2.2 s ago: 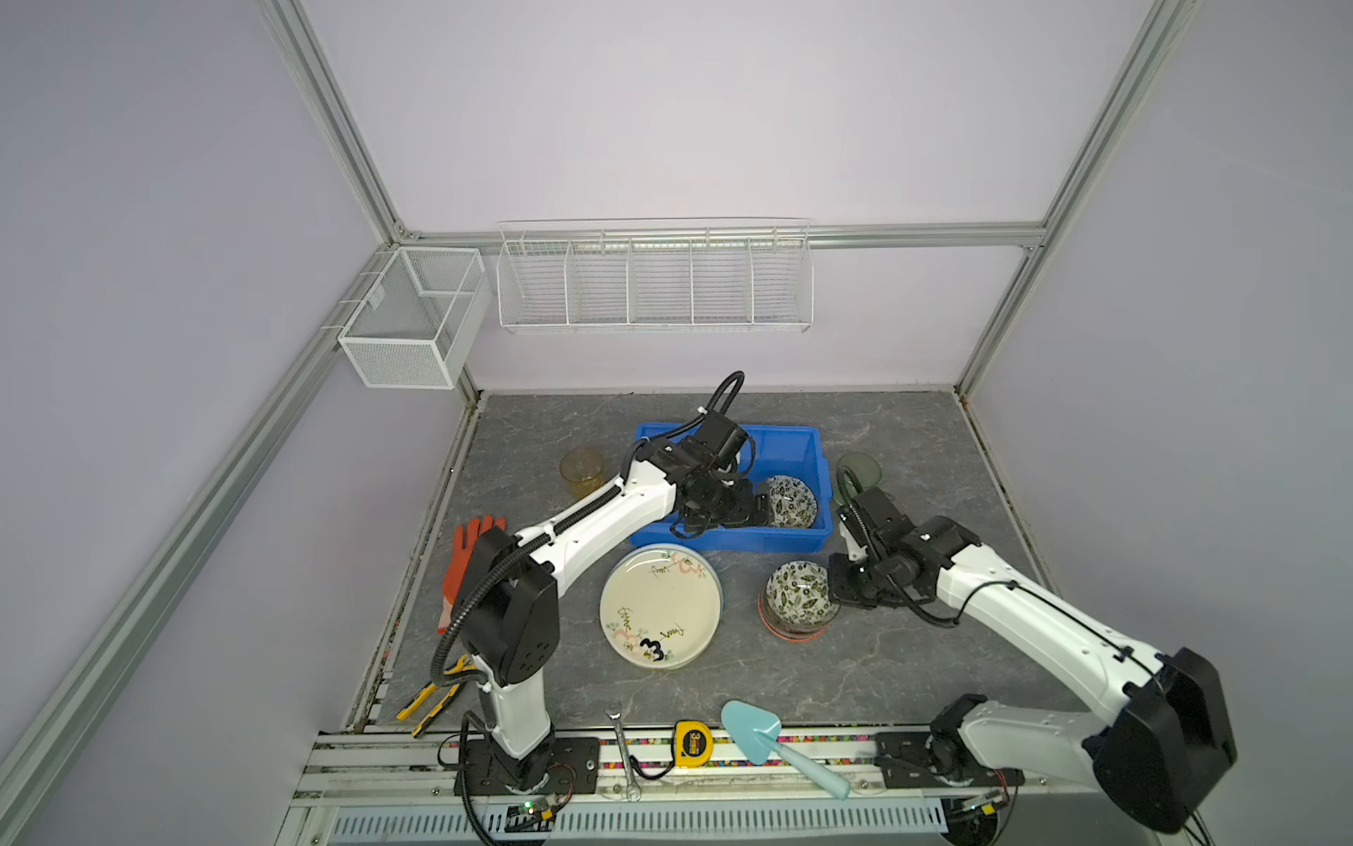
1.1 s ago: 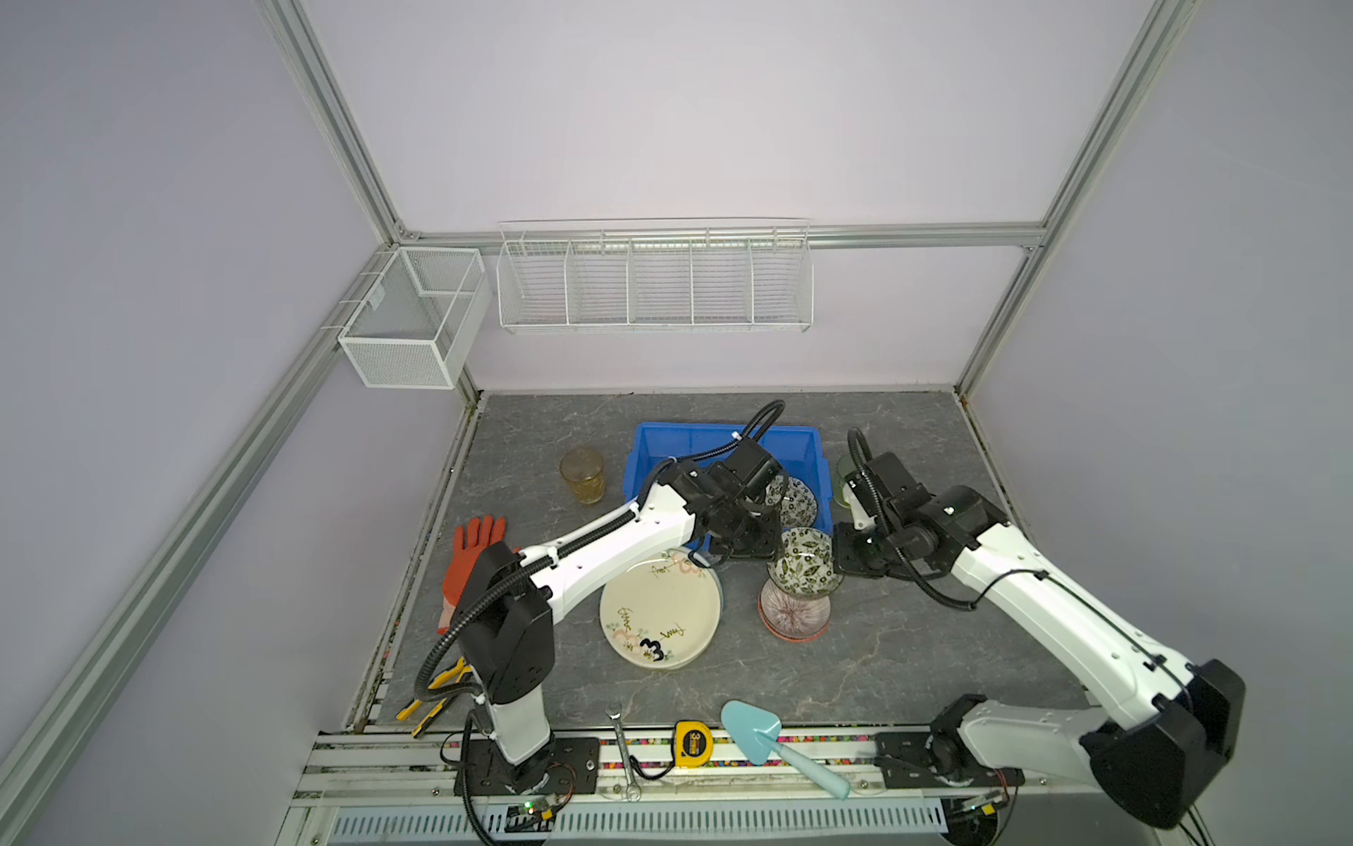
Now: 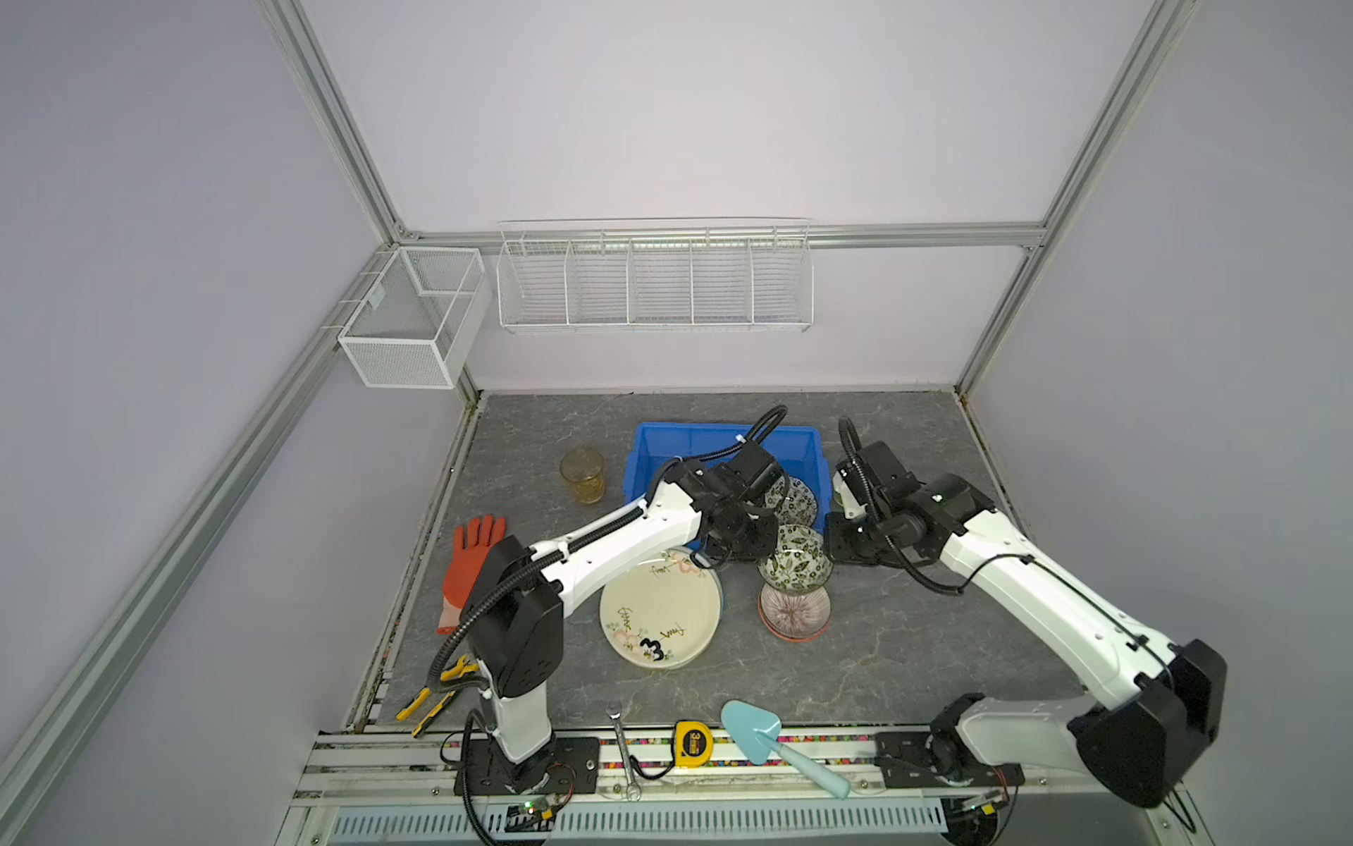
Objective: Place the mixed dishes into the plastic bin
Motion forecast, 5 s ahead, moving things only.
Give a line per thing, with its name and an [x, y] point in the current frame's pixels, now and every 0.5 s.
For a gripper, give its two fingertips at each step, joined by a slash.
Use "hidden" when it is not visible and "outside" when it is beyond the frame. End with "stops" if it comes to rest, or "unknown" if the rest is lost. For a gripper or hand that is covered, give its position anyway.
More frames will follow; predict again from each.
black-and-white patterned bowl: [795, 558] [783, 519] [780, 501] stops
left gripper: [776, 541]/[774, 550] [764, 505]/[762, 514] [762, 487]/[760, 495] [767, 481]/[765, 489] [772, 474]/[770, 483] stops
right gripper: [827, 537]/[829, 558] [839, 530]/[839, 555] [846, 531]/[846, 559] [851, 538]/[850, 567] [856, 545]/[854, 574] [858, 548]/[856, 577] [857, 548]/[855, 577] [855, 548]/[853, 577] [849, 549]/[846, 579] [834, 554]/[830, 584] [831, 556]/[827, 585]

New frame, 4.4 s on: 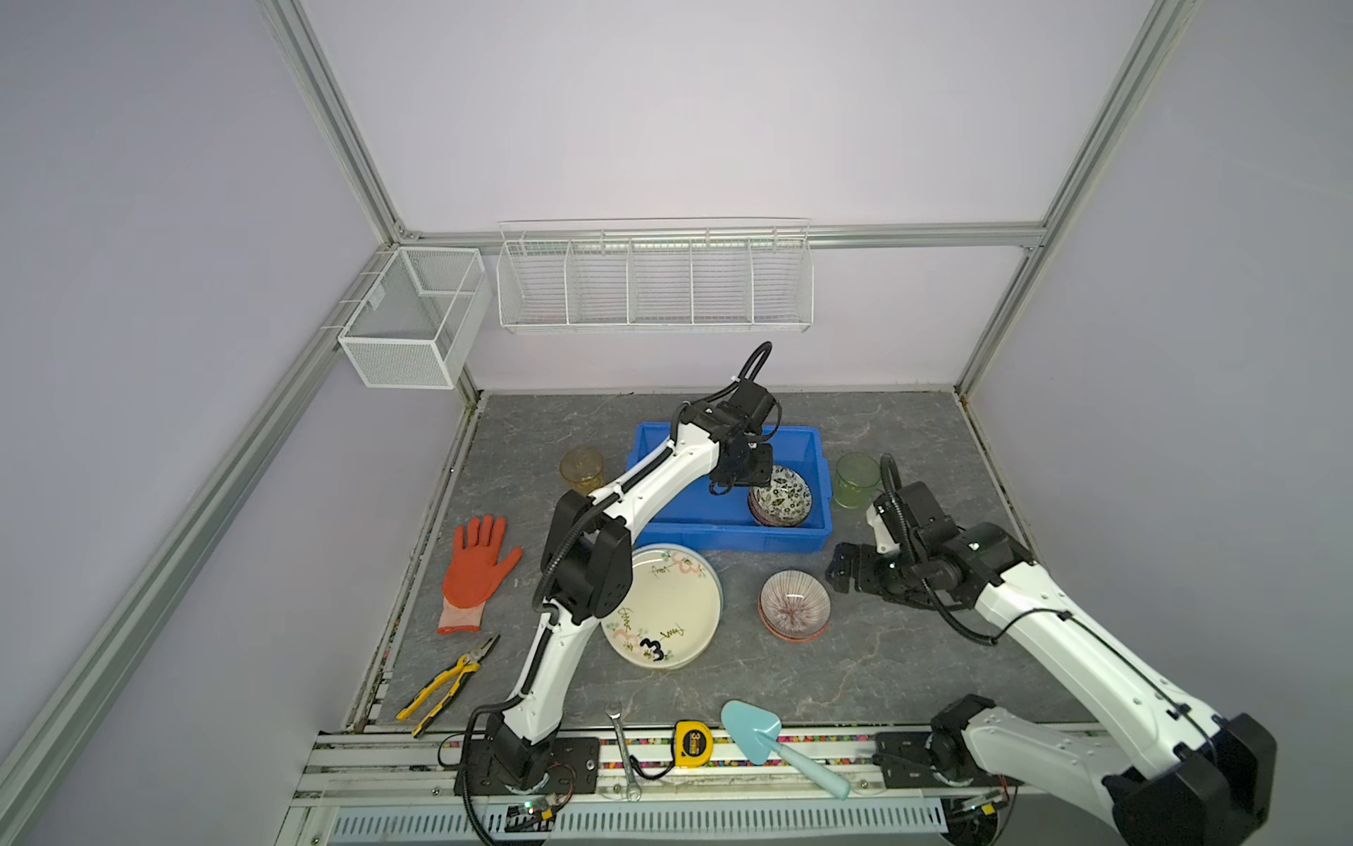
left gripper: [769, 467]/[767, 484] [774, 470]/[771, 489] [779, 470]/[775, 491] [784, 460]/[781, 484] [788, 451]/[786, 476] [770, 481]/[766, 502] [757, 500]/[755, 521] [757, 502]/[755, 523] [759, 504]/[755, 525] stops
right gripper: [835, 554]/[831, 584] [832, 555]/[827, 585] [828, 558]/[824, 587] [823, 567]/[819, 594] [818, 575]/[814, 601] stops

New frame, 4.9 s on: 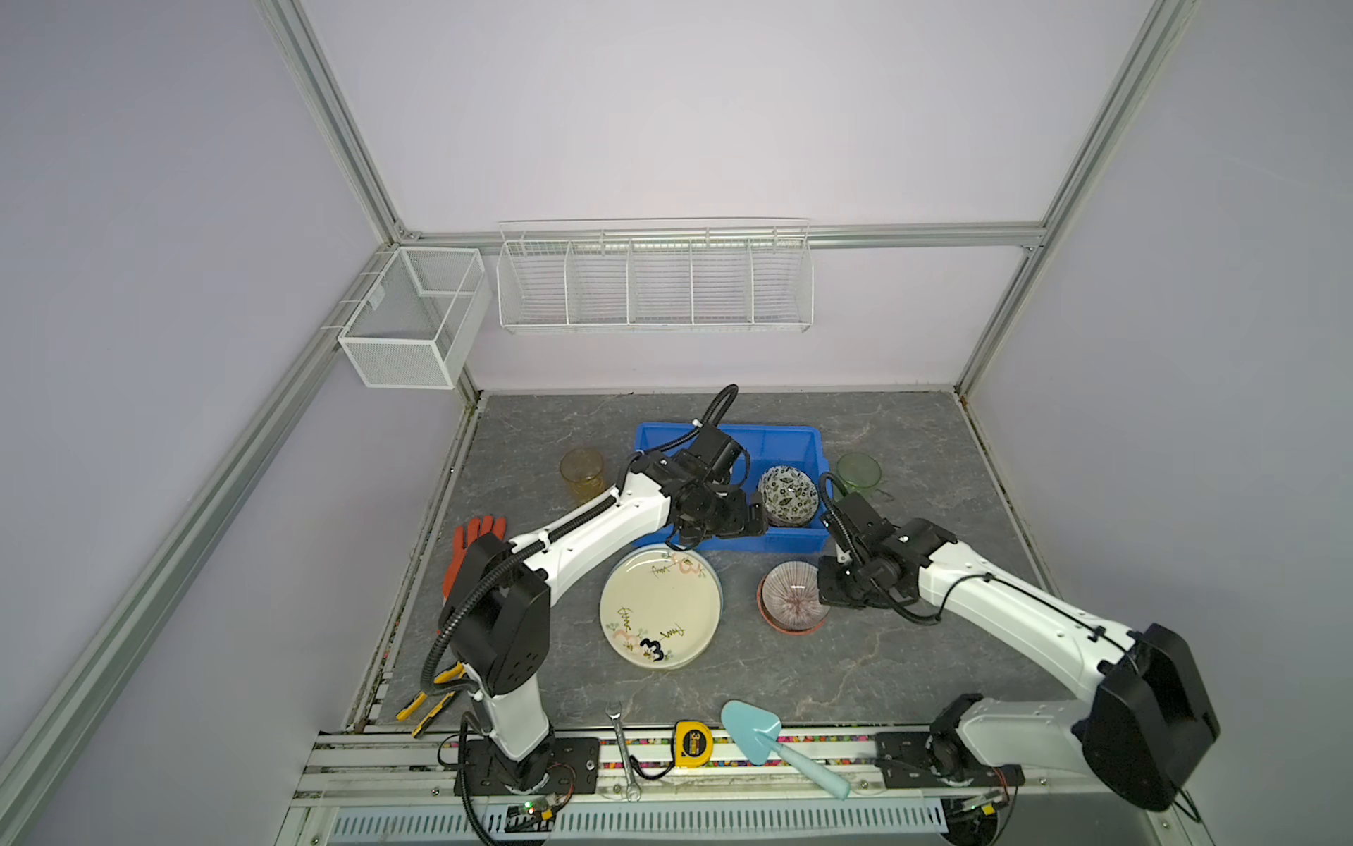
pink striped bowl: [795, 594] [793, 587] [792, 579] [791, 573] [791, 567] [793, 532] [789, 484] [784, 475] [786, 485] stops
left gripper: [763, 510]/[761, 531] [766, 526]/[764, 544] [769, 541]/[767, 558] [772, 554]/[769, 569] [772, 554]/[769, 564] [773, 521]/[771, 530] [771, 471]/[769, 480] [771, 459]/[769, 467] [773, 468]/[771, 477] stops
right gripper: [820, 582]/[822, 592] [820, 576]/[822, 587] [820, 571]/[822, 582] [820, 567]/[822, 577] [823, 555]/[824, 573] [841, 540]/[842, 565] [857, 537]/[857, 564] [860, 543]/[857, 571] stops

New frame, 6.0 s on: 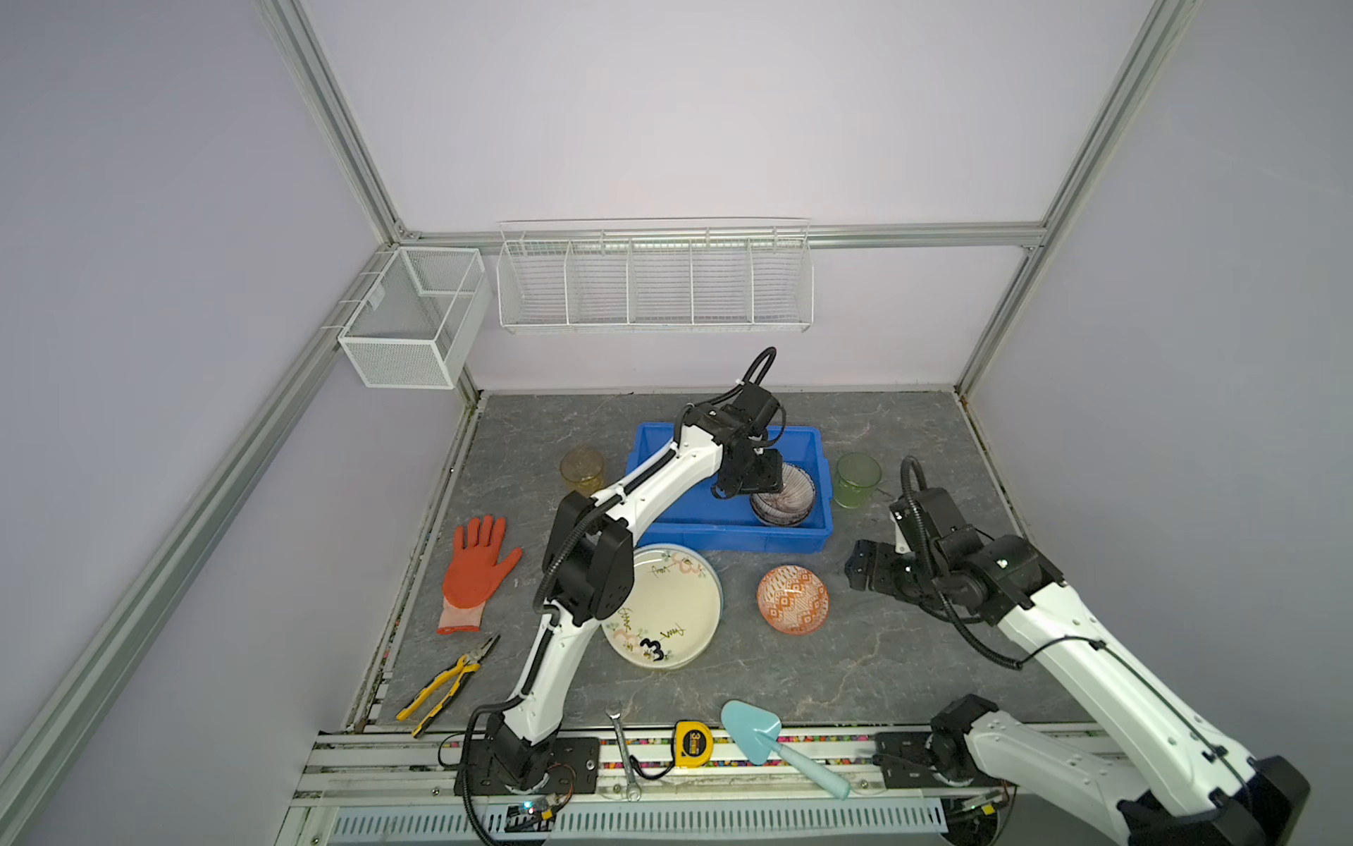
orange patterned bowl: [793, 601] [793, 601] [793, 601] [793, 601] [791, 599] [791, 594] [788, 580] [785, 571] [783, 569] [777, 567] [777, 544]
left gripper: [780, 470]/[776, 489] [780, 464]/[776, 487] [780, 458]/[776, 485] [753, 489]/[750, 513] [746, 517]/[744, 541] [760, 537]/[758, 560] [767, 549]/[765, 569] [763, 557]/[760, 571] [763, 558]/[761, 568] [761, 557]/[759, 565] [763, 533]/[761, 542]
right gripper: [854, 552]/[850, 580] [839, 557]/[834, 584] [823, 562]/[819, 589] [813, 573]/[808, 599] [810, 584]/[809, 599] [811, 584]/[813, 596] [811, 572]/[813, 583] [810, 565]/[812, 575] [808, 561]/[810, 574] [808, 549]/[806, 570] [823, 548]/[820, 572]

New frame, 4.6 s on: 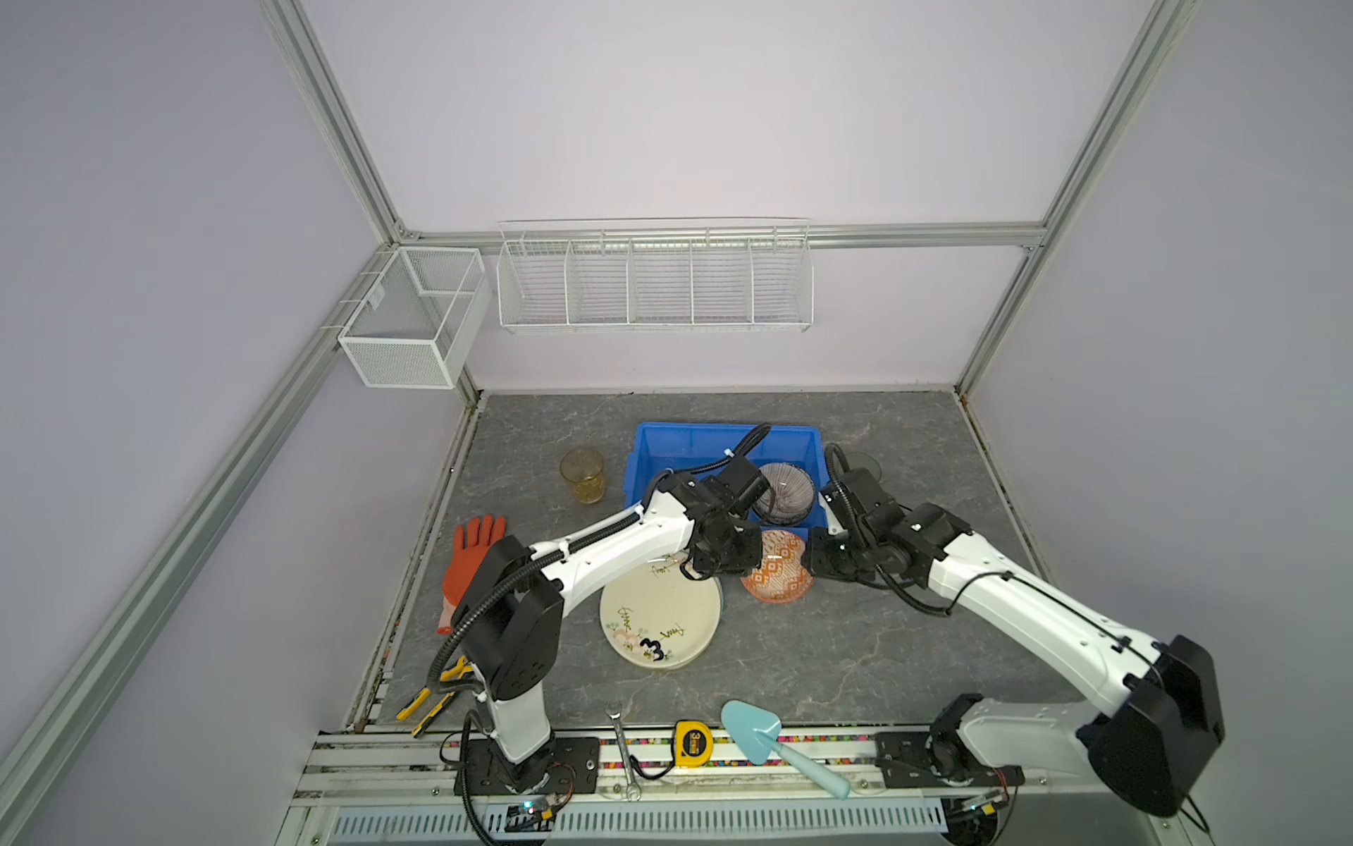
orange patterned bowl: [776, 567] [777, 539] [779, 510] [780, 482] stops
left gripper: [761, 556]/[759, 565] [763, 527]/[761, 536] [765, 498]/[763, 507] [767, 470]/[765, 478] [767, 468]/[765, 476] [771, 467]/[769, 479] [774, 467]/[772, 489] [789, 446]/[784, 470] [765, 446]/[765, 474] [664, 498]/[673, 522] [598, 541]/[613, 562]
right gripper: [808, 546]/[805, 569] [827, 548]/[824, 573] [846, 551]/[842, 577] [865, 554]/[860, 582] [863, 554]/[859, 582] [859, 552]/[855, 580] [856, 550]/[852, 577] [858, 550]/[854, 577] [843, 546]/[839, 573] [760, 547]/[759, 576] [707, 554]/[707, 583]

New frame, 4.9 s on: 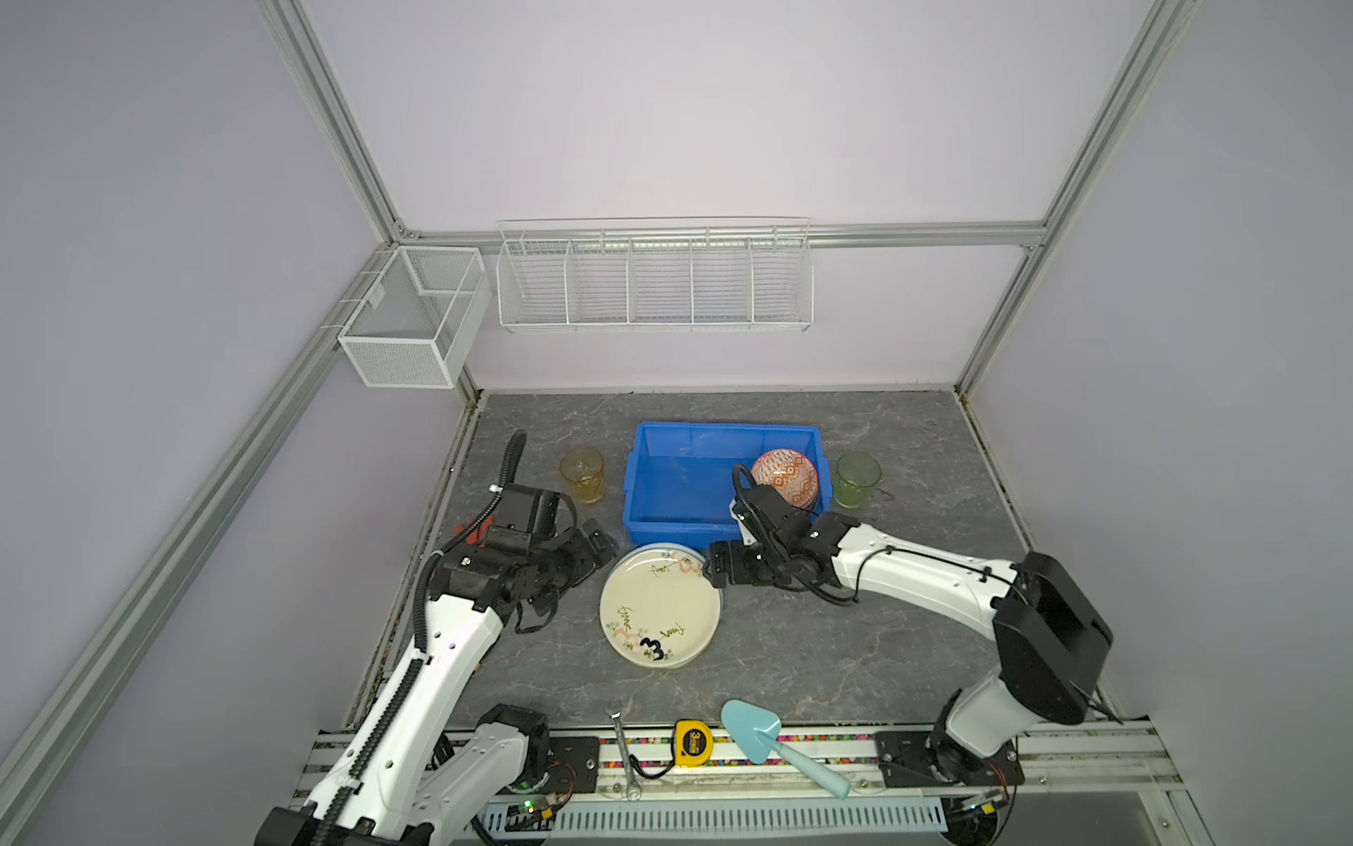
left gripper: [600, 535]/[615, 556] [588, 565]/[602, 586] [595, 574]/[609, 595] [605, 577]/[617, 597] [616, 574]/[628, 594] [622, 571]/[634, 592] [624, 571]/[636, 592] [619, 577]/[630, 595] [613, 586]/[620, 600] stops
right gripper: [710, 552]/[710, 582] [696, 560]/[696, 590] [699, 571]/[699, 601] [692, 577]/[692, 606] [683, 576]/[685, 606] [678, 577]/[679, 606] [672, 580]/[672, 609] [669, 581]/[669, 611] stops

